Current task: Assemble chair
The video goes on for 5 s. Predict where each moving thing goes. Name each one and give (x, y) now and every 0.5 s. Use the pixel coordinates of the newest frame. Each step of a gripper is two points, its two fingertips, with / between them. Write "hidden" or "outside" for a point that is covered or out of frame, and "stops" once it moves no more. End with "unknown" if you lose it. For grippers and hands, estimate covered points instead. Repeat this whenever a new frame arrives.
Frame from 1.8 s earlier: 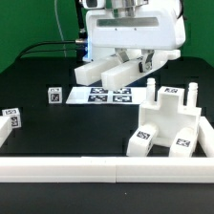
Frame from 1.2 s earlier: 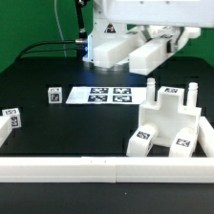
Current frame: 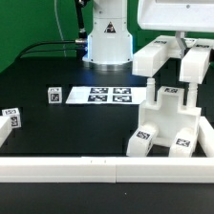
white chair backrest: (179, 56) (177, 68) (173, 78) (168, 84) (162, 86) (158, 87) (157, 91) (157, 95) (157, 97) stops
white chair seat with legs: (166, 123) (166, 123) (165, 122) (162, 122) (157, 122) (152, 121) (152, 120) (152, 119) (151, 122) stops
gripper: (191, 60)/(210, 61) (187, 72)/(205, 73) (185, 83)/(202, 84) (182, 89)/(200, 91) (174, 89)/(208, 92) (171, 89)/(212, 92) (168, 88)/(209, 91) (165, 89)/(206, 92) (164, 93)/(206, 96) (161, 84)/(204, 86) (151, 58)/(194, 58)

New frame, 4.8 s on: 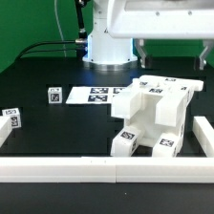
gripper: (151, 64)/(193, 65) (143, 61)/(185, 62) (88, 64)/(129, 63) (59, 71)/(98, 68) (35, 79)/(74, 75) (13, 100)/(49, 96) (10, 102)/(46, 99) outside/(24, 106) outside/(22, 110) outside/(24, 114) outside/(23, 118)

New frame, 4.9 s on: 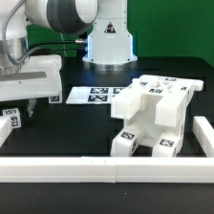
white cube nut with markers: (12, 118) (12, 118) (60, 87) (89, 73) (117, 59) (142, 60) (162, 62) (171, 66) (178, 75) (177, 78) (177, 81)
gripper: outside/(26, 117) (4, 120)/(19, 118) (50, 89)/(65, 87) (55, 87)/(70, 85) (108, 60)/(125, 61) (116, 62)/(132, 63) (160, 62)/(178, 64) (166, 67)/(184, 68) (170, 75)/(188, 76) (169, 80)/(187, 81) (169, 81)/(187, 82)

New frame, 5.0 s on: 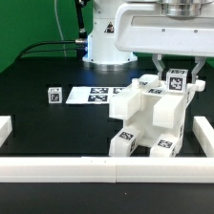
gripper: (169, 81)/(187, 82) (169, 81)/(187, 82) (170, 80)/(187, 83) (172, 80)/(186, 84) (176, 80)/(183, 86) (179, 80)/(182, 86) (180, 80)/(181, 86) (179, 79)/(183, 93) (174, 73)/(192, 85) (163, 74)/(199, 82) (166, 82)/(201, 86)

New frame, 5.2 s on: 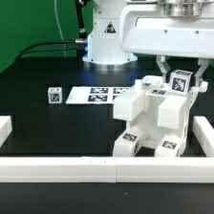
white chair backrest: (159, 99) (162, 99) (165, 99) (167, 100) (167, 99) (167, 99) (167, 99) (167, 99) (170, 100) (174, 100) (178, 100)
white chair seat with legs: (154, 124) (156, 124) (159, 124) (160, 124) (160, 124) (160, 124) (160, 124) (161, 124) (163, 124) (167, 123) (171, 123)
white cube nut with markers: (181, 83) (184, 83) (187, 84) (189, 84) (189, 84) (189, 85) (189, 85) (190, 85) (192, 85) (197, 86) (202, 87)
gripper: (171, 83)/(195, 86) (175, 84)/(188, 87) (182, 84)/(188, 88) (187, 84)/(188, 89) (186, 83)/(190, 92) (186, 80)/(199, 90) (181, 78)/(212, 85) (176, 84)/(210, 88) (183, 86)/(197, 89) (198, 86)/(201, 90) (203, 86)/(202, 90)

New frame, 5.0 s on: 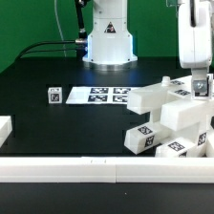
white cube nut with markers: (202, 87) (199, 87) (199, 87) (199, 87) (200, 87) (204, 88) (206, 88) (202, 90) stops
gripper: (203, 86)/(202, 90) (198, 82)/(212, 91) (189, 81)/outside (181, 84)/outside (193, 85)/(209, 88) (202, 86)/(209, 89) (206, 86)/(204, 90) (206, 87)/(202, 90) (204, 86)/(201, 93) (193, 84)/outside (180, 91)/outside

